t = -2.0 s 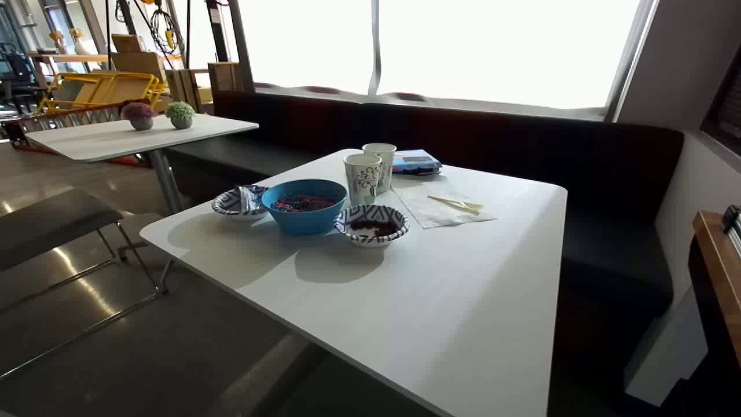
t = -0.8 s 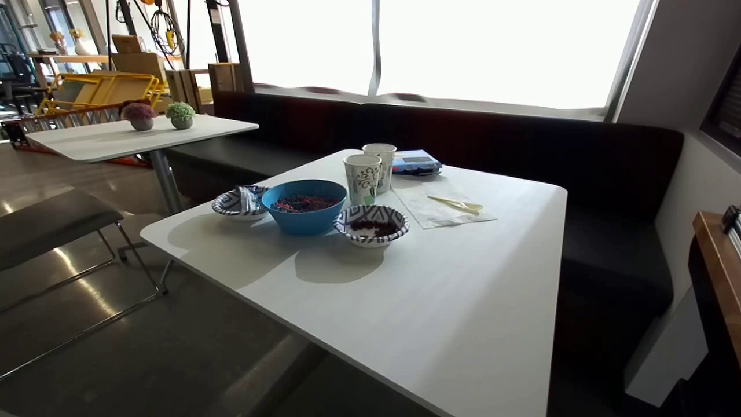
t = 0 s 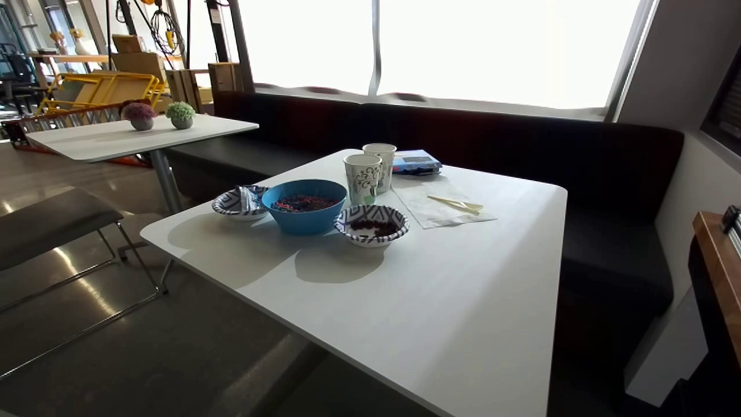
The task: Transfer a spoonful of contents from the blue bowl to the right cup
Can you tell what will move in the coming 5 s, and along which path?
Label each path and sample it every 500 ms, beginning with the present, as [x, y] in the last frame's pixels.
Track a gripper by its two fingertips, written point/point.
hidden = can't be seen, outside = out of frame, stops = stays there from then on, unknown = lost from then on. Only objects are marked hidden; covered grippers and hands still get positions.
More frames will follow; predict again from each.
gripper: outside [480, 61]/[455, 66] [464, 87]/[440, 94] [456, 101]/[438, 108] [463, 142]/[452, 146] [466, 169]/[456, 173] [461, 184]/[450, 190] [459, 193]/[451, 198] [455, 199]/[451, 202] [454, 200]/[452, 201] [454, 187]/[451, 188]

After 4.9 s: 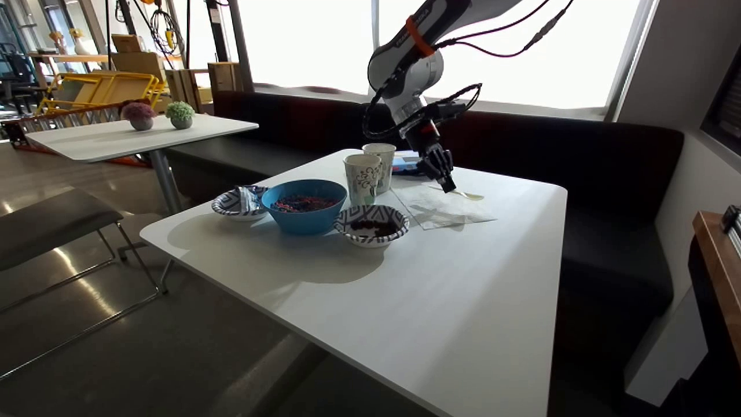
pale yellow plastic spoon: [460, 193] [449, 188] [438, 182] [424, 176] [380, 170] [334, 158] [316, 159] [292, 168] [265, 188] [253, 192] [256, 191]
gripper: [454, 191]/[451, 192] [455, 167]/[454, 169] [459, 167]/[458, 168] [418, 176]/[418, 177] [371, 169]/[371, 171] [327, 155]/[329, 157] [307, 157]/[310, 158] [296, 157]/[299, 158] [256, 187]/[259, 189] stops

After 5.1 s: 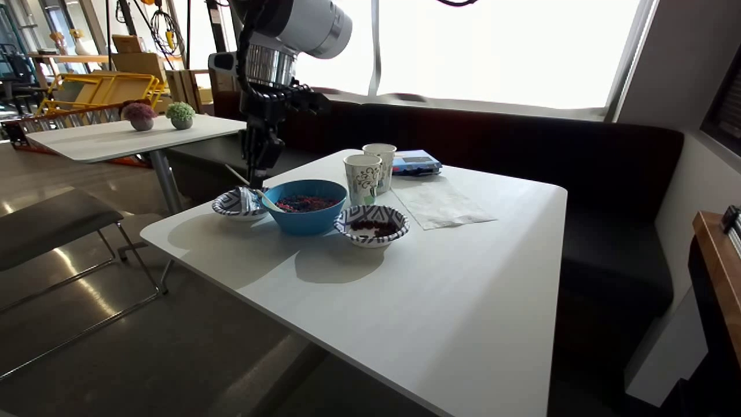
pale yellow plastic spoon: [257, 191] [276, 194] [286, 196] [296, 197] [301, 202] [302, 203] [303, 204] [304, 205] [301, 200] [298, 196] [299, 184]
gripper: [253, 187]/[256, 189] [273, 190]/[276, 191] [284, 194]/[288, 195] [295, 197]/[299, 197] [300, 201]/[305, 202] [302, 205]/[307, 205] [300, 204]/[305, 205] [297, 200]/[301, 201] [292, 199]/[297, 200] [291, 196]/[295, 197] [294, 186]/[299, 187]

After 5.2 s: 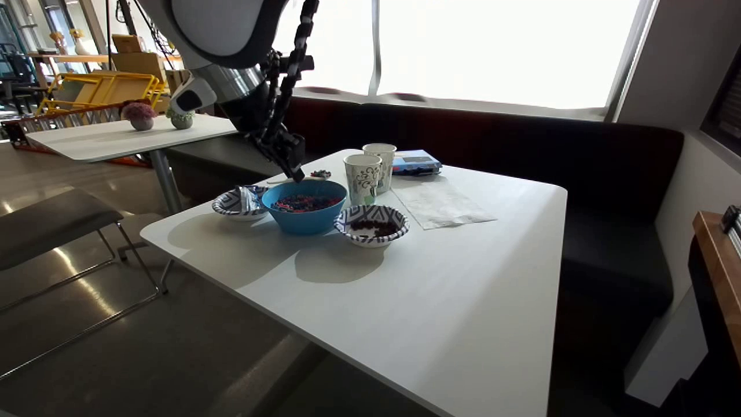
pale yellow plastic spoon: [301, 177] [312, 152] [323, 126] [339, 113] [352, 110] [353, 109] [355, 109] [365, 109] [370, 117] [373, 127] [371, 134]
gripper: [295, 177]/[299, 178] [294, 143]/[299, 144] [313, 121]/[316, 122] [333, 110]/[336, 111] [348, 108]/[351, 109] [347, 107]/[350, 108] [348, 107]/[351, 108] [359, 107]/[362, 108] [365, 112]/[368, 113] [367, 124]/[369, 125] [368, 133]/[370, 134]

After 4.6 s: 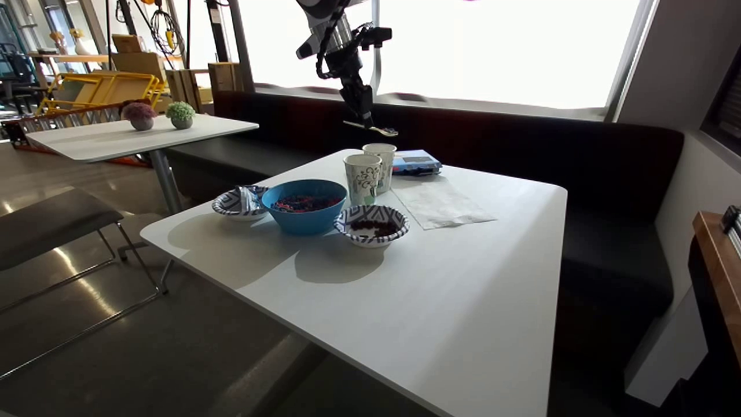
pale yellow plastic spoon: [374, 129] [371, 135] [368, 140] [368, 139] [366, 140] [364, 141] [364, 141] [364, 144] [366, 149] stops
gripper: [368, 126]/[370, 127] [367, 135]/[369, 135] [364, 138]/[366, 139] [364, 137]/[366, 138] [361, 140]/[363, 141] [359, 139]/[361, 140] [360, 138]/[362, 139] [360, 140]/[362, 141] [362, 147]/[364, 147] [365, 148]/[367, 148] [369, 146]/[371, 147]

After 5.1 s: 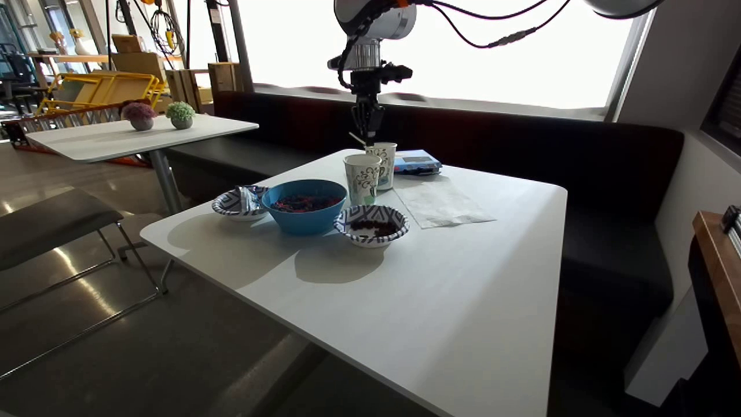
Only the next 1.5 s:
gripper: [369, 146]/[371, 147] [371, 147]/[376, 147] [364, 135]/[379, 136] [351, 94]/[359, 96]

